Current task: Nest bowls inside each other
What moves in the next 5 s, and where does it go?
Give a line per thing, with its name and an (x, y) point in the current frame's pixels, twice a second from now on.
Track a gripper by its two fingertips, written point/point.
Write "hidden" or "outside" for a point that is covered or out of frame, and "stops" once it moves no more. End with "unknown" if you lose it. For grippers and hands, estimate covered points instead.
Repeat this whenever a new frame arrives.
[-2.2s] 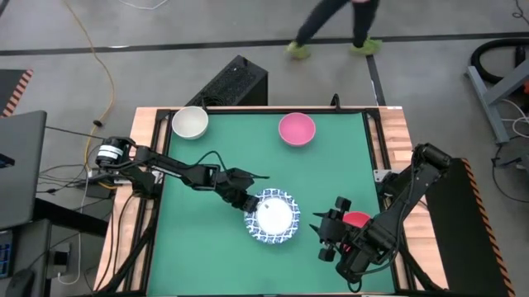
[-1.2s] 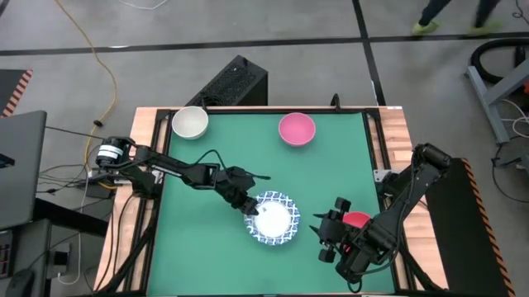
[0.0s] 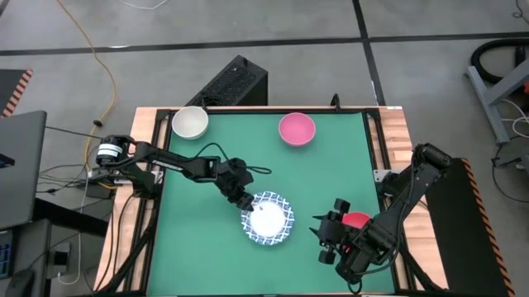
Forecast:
robot's left gripper: (251, 208)/(254, 210) (249, 199)/(253, 202) (246, 202)/(248, 206) (230, 153)/(233, 160) (203, 121)/(208, 126) (196, 121)/(201, 126) (202, 139)/(206, 143) (215, 142)/(218, 147) (220, 143)/(223, 148) (221, 143)/(224, 148) (231, 153)/(232, 159)
robot's right gripper: (309, 229)/(313, 218) (309, 228)/(312, 217) (303, 219)/(307, 208) (295, 196)/(301, 187) (294, 189)/(299, 179) (299, 175)/(301, 166) (306, 160)/(309, 151) (301, 150)/(302, 141) (300, 144)/(301, 136) (301, 143)/(301, 142) (293, 155)/(293, 154)

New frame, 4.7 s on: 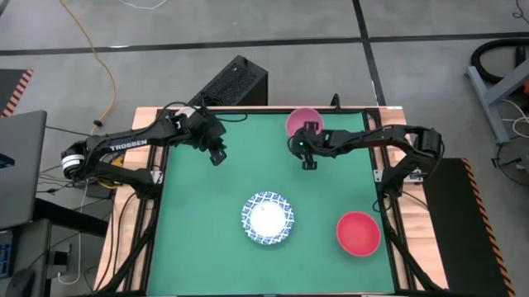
pink bowl: (304, 125) (286, 148) (278, 179) (273, 191) (271, 196) (271, 198) stops
robot's left gripper: (224, 141)/(227, 147) (236, 161)/(235, 168) (244, 168)/(243, 176) (250, 181)/(246, 186) (250, 178)/(247, 184) (247, 180)/(244, 187) (255, 183)/(250, 188) (257, 183)/(252, 187) (257, 191)/(252, 193) (254, 192)/(253, 192) (253, 189)/(253, 189)
robot's right gripper: (300, 144)/(300, 144) (286, 169)/(286, 169) (284, 201)/(284, 201) (282, 215)/(281, 215) (281, 218)/(281, 218) (280, 219)/(280, 218) (280, 221)/(280, 221) (281, 223)/(281, 223) (280, 221)/(280, 221) (280, 221)/(279, 220) (276, 218)/(275, 215)

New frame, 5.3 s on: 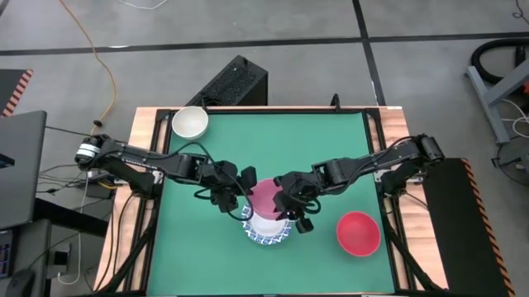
pink bowl: (269, 199) (269, 191) (263, 178) (263, 188) (262, 197) (262, 207) (265, 211) (267, 214) stops
robot's left gripper: (252, 193)/(252, 193) (252, 190)/(252, 190) (244, 184)/(244, 184) (240, 191)/(240, 191) (239, 208)/(239, 208) (243, 213)/(243, 213) (246, 219)/(246, 219) (248, 220)/(248, 220) (249, 215)/(249, 215) stops
robot's right gripper: (275, 220)/(272, 213) (274, 220)/(270, 210) (270, 210)/(264, 196) (286, 208)/(281, 194) (300, 193)/(299, 179) (300, 194)/(299, 180) (300, 194)/(298, 180) (301, 200)/(299, 187) stops

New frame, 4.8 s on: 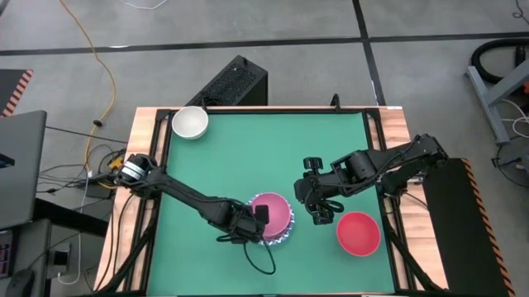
robot's left gripper: (250, 212)/(250, 212) (248, 216)/(248, 216) (250, 214)/(246, 214) (250, 213)/(243, 215) (234, 174)/(231, 182) (207, 127)/(210, 133) (203, 127)/(206, 133) (201, 125)/(204, 131) (202, 128)/(205, 134) (203, 133)/(203, 134) (206, 137)/(206, 137)
robot's right gripper: (301, 204)/(299, 190) (301, 204)/(299, 190) (301, 204)/(299, 190) (300, 205)/(299, 190) (301, 205)/(298, 191) (303, 198)/(301, 184) (308, 176)/(306, 162) (324, 151)/(325, 137) (324, 158)/(325, 145) stops

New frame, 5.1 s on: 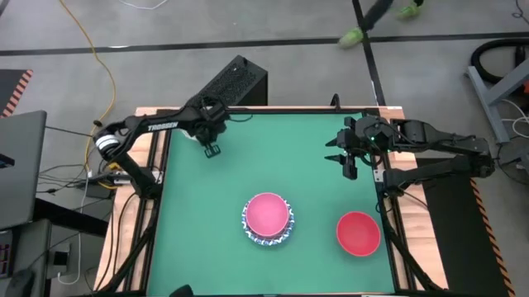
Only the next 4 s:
white bowl: (196, 123) (217, 139) (235, 155) (249, 173) (262, 191) (264, 202) (266, 209) (268, 210) (267, 214)
robot's left gripper: (209, 139)/(209, 139) (222, 153)/(222, 153) (237, 180)/(237, 180) (244, 192)/(244, 192) (254, 211)/(254, 211) (252, 218)/(252, 218) (252, 223)/(252, 223) stops

